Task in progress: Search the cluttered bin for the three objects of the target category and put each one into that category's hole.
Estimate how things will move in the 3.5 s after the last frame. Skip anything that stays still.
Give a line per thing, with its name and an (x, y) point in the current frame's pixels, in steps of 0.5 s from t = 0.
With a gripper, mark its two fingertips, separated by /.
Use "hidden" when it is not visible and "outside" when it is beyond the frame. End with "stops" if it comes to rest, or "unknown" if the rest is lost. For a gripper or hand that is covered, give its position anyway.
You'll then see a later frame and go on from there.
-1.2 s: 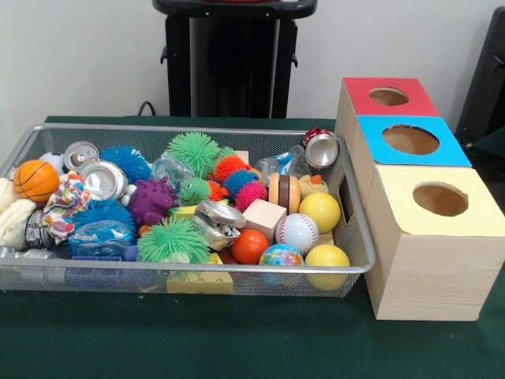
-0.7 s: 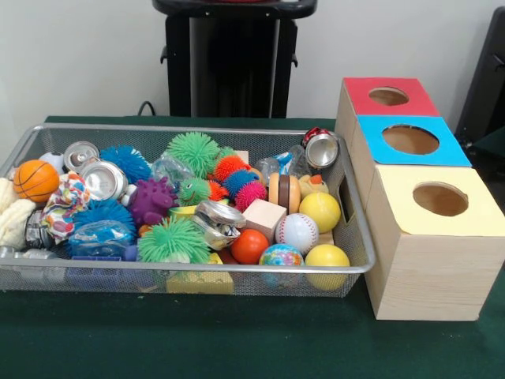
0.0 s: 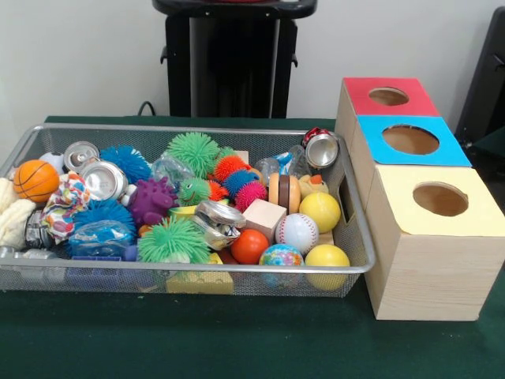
gripper: outside (368, 7)/(341, 2) (329, 32)/(304, 26) (306, 55)/(282, 49) (314, 65)/(291, 59) (307, 79)/(286, 71) (302, 84)/(281, 75) (299, 87)/(279, 77)

